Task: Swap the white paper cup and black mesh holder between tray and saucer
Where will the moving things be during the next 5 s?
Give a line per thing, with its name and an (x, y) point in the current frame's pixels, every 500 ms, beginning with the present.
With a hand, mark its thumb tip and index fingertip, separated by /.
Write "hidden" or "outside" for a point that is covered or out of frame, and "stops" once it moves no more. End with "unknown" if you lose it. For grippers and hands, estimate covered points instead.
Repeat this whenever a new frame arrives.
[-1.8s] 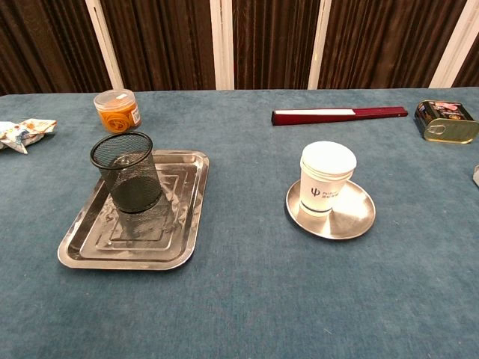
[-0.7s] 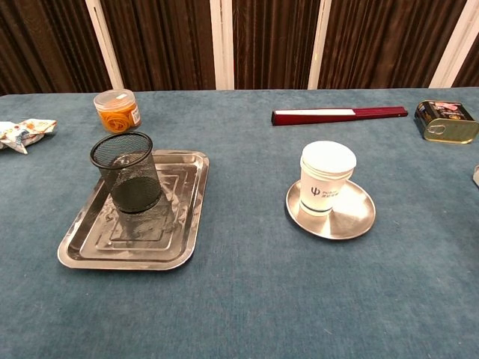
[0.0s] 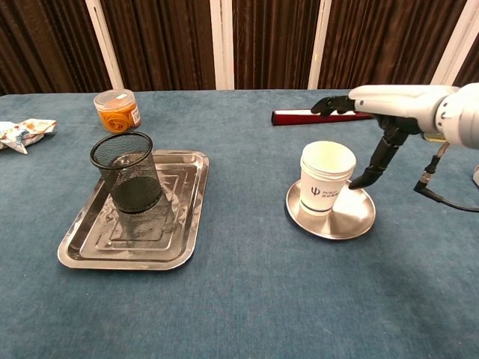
white paper cup: (324, 178) (323, 179) (307, 170) (274, 158) (255, 163) stops
black mesh holder: (128, 172) (128, 172) (128, 172) (128, 172) (128, 172) (128, 172) (128, 172) (128, 172) (128, 172) (128, 170) (136, 166)
left robot hand: outside outside outside outside outside outside outside outside (107, 185)/(142, 122) (134, 185)/(159, 141) (148, 174)/(165, 144)
right robot hand: (350, 186)/(312, 111) (337, 186)/(312, 132) (315, 175)/(297, 136) (280, 162)/(264, 125) (257, 168)/(245, 131) (268, 168)/(238, 100) outside outside outside outside outside

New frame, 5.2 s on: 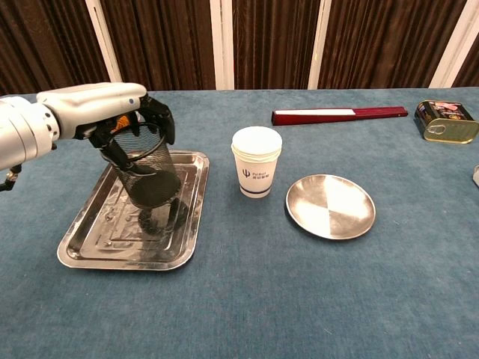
white paper cup: (256, 161) (256, 161) (256, 161) (256, 161) (256, 161) (256, 161) (256, 161) (256, 162) (252, 162) (245, 145) (216, 116)
black mesh holder: (142, 165) (206, 203) (232, 202) (243, 206) (244, 209) (244, 209) (244, 209) (244, 210) (243, 213) (248, 214) (248, 214)
left robot hand: (155, 173)/(171, 143) (219, 213)/(240, 179) (246, 220)/(268, 188) (255, 230)/(285, 187) (268, 207)/(300, 152) (290, 147)/(314, 86) (273, 143)/(292, 88) (265, 162)/(283, 113) (257, 163)/(271, 132) (246, 123)/(249, 117) (215, 89)/(219, 76)

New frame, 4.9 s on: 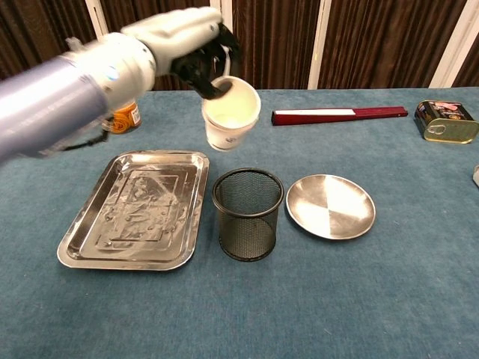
white paper cup: (231, 113) (157, 128) (132, 164) (130, 178) stops
black mesh holder: (248, 214) (248, 214) (248, 214) (248, 214) (248, 214) (248, 214) (248, 214) (248, 214) (251, 207) (303, 177) (354, 158)
left robot hand: (230, 86)/(234, 73) (154, 99)/(156, 90) (128, 137)/(132, 128) (126, 149)/(141, 117) outside outside outside outside outside outside outside
right robot hand: outside outside outside outside outside (446, 218)/(385, 118) (343, 228)/(278, 137) (281, 232)/(224, 153) (264, 224)/(222, 162) (316, 190)/(280, 140) (368, 168)/(331, 122)

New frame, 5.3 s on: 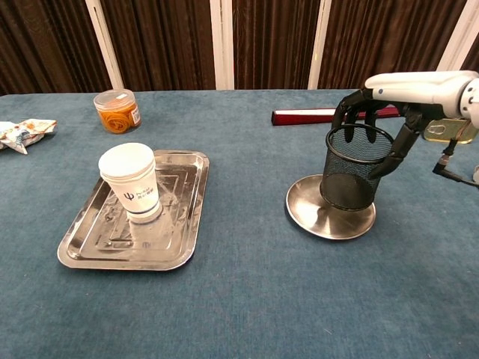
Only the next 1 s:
black mesh holder: (356, 167) (341, 182) (341, 183)
right robot hand: (369, 177)/(334, 131) (358, 189)/(315, 117) (451, 153)/(409, 63)

